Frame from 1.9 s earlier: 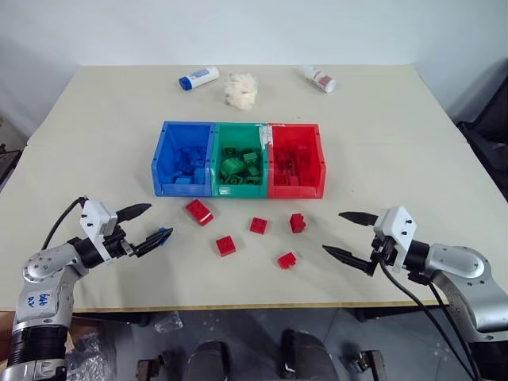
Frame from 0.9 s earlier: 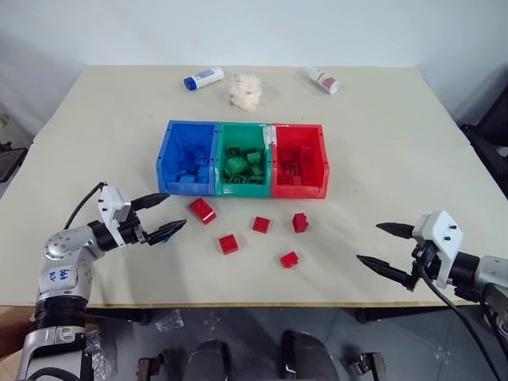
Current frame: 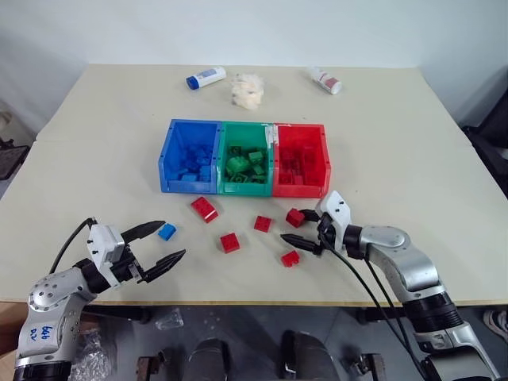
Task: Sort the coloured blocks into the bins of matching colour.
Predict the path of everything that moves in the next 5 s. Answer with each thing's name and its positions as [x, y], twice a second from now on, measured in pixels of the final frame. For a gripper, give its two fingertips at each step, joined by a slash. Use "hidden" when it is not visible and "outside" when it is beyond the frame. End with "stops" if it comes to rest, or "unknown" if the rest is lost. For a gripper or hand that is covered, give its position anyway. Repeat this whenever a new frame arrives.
small red block: [295, 217] [289, 212] [281, 156] [278, 155] stops
small red studded block: [290, 259] [288, 258] [285, 259] [284, 258] [283, 258] [279, 257] [275, 257] [275, 257] [276, 247] [283, 199] [293, 165]
long red block: [205, 210] [202, 210] [198, 211] stops
small blue block: [167, 232] [164, 233] [160, 235] stops
left gripper: [166, 221]/[187, 250] [167, 217]/[187, 245] [179, 209]/[195, 240] [175, 225]/[184, 260] [182, 228]/[188, 265] [183, 238]/[189, 277] [184, 241]/[192, 280] [186, 239]/[195, 278] [188, 237]/[197, 275] [190, 234]/[198, 272] [191, 232]/[199, 270]
right gripper: [297, 211]/[280, 235] [291, 206]/[282, 216] [306, 139]/[288, 152] [319, 191]/[302, 221] [308, 219]/[298, 253] [292, 244]/[290, 260] [278, 245]/[277, 254] [269, 242]/[266, 268] [263, 230]/[259, 263] [270, 184]/[263, 206] [286, 143]/[269, 164]

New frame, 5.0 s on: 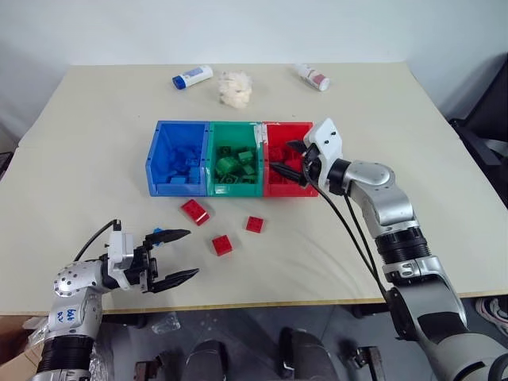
square red block: [254, 225] [253, 224] [253, 224] [253, 224] [259, 217] [276, 194] [289, 175] stops
red cube block: [221, 245] [220, 245] [220, 244] [220, 244] [220, 245] [221, 245] [221, 245] [220, 245] [220, 245] [219, 245] [237, 231]
left gripper: [191, 232]/[199, 270] [192, 229]/[199, 267] [192, 226]/[200, 264] [192, 233]/[201, 271] [193, 234]/[202, 271] [196, 229]/[204, 265] [198, 225]/[205, 262] [194, 229]/[202, 266] [189, 235]/[198, 272] [186, 240]/[196, 278] [187, 230]/[197, 268]
right gripper: [286, 143]/[269, 164] [312, 197]/[299, 226] [315, 226]/[306, 258] [269, 218]/[260, 245] [257, 208]/[249, 228] [282, 180]/[266, 203] [306, 175]/[286, 203] [293, 211]/[281, 244] [250, 219]/[241, 254] [217, 229]/[212, 263] [226, 220]/[220, 239]

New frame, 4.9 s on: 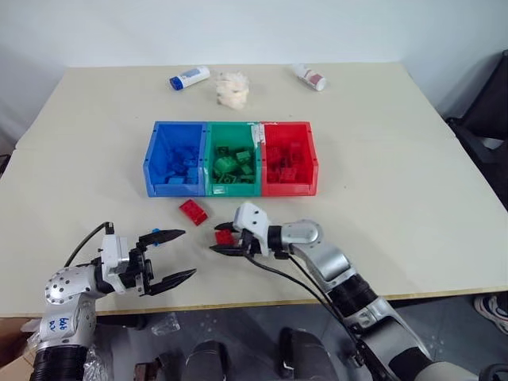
red cube block: [225, 238] [285, 201] [297, 151] [296, 170] [296, 170] [297, 171] [299, 171] [301, 171] [298, 171] stops
long red block: [194, 212] [191, 213] [191, 213] [191, 213] [190, 213] [192, 212] [200, 211] [208, 210] stops
small blue block: [156, 237] [154, 238] hidden [154, 238] [153, 239] [154, 238] [164, 215] [176, 188] [185, 167] stops
left gripper: [186, 232]/[197, 269] [190, 225]/[200, 261] [197, 221]/[206, 256] [191, 219]/[202, 254] [119, 239]/[148, 266] [93, 248]/[128, 271] [125, 242]/[148, 256] [159, 234]/[167, 239] [174, 210]/[175, 213] [170, 222]/[171, 225] [144, 232]/[161, 248]
right gripper: [214, 228]/[209, 248] [278, 189]/[267, 206] [296, 136]/[271, 156] [311, 198]/[300, 232] [303, 201]/[299, 235] [291, 199]/[291, 235] [291, 199]/[290, 236] [295, 200]/[293, 237] [301, 200]/[297, 237] [301, 204]/[296, 240] [300, 196]/[295, 233]

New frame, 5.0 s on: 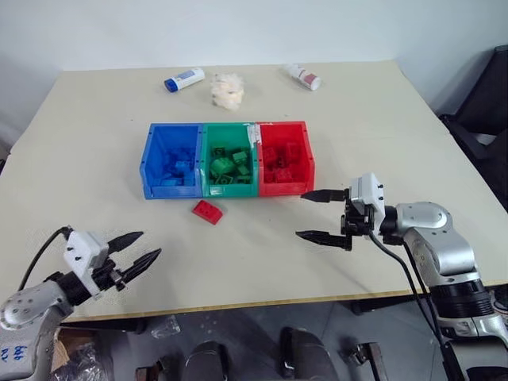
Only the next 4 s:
small red block: [269, 155] [270, 155] [271, 155] [269, 155] [272, 155] [277, 155] [278, 155] [282, 154] [283, 154]
small red studded block: [292, 169] [293, 169] [294, 169] [292, 169] [295, 169] [300, 169] [301, 169] [305, 169] [306, 169]
square red block: [283, 175] [284, 176] [285, 176] [282, 176] [285, 176] [289, 175] [291, 175] [295, 176] [296, 176]
red cube block: [295, 171] [296, 171] [298, 171] [295, 171] [298, 171] [302, 171] [304, 171] [308, 171] [309, 171]
long red block: [207, 212] [208, 212] [210, 211] [208, 212] [214, 212] [225, 215] [258, 188] [285, 161] [287, 157]
small blue block: [183, 167] [184, 166] [185, 166] [182, 167] [185, 165] [189, 164] [190, 164] stops
left gripper: [144, 232]/[161, 248] [146, 229]/[167, 250] [149, 225]/[174, 252] [189, 211]/[210, 234] [209, 201]/[227, 223] [225, 202]/[240, 224] [258, 173]/[274, 198] [290, 140]/[308, 169] [294, 134]/[313, 166]
right gripper: [300, 196]/[295, 233] [298, 193]/[294, 230] [295, 190]/[292, 227] [298, 198]/[291, 234] [298, 199]/[290, 235] [300, 198]/[290, 233] [326, 188]/[310, 220] [350, 182]/[326, 212] [354, 185]/[327, 214]

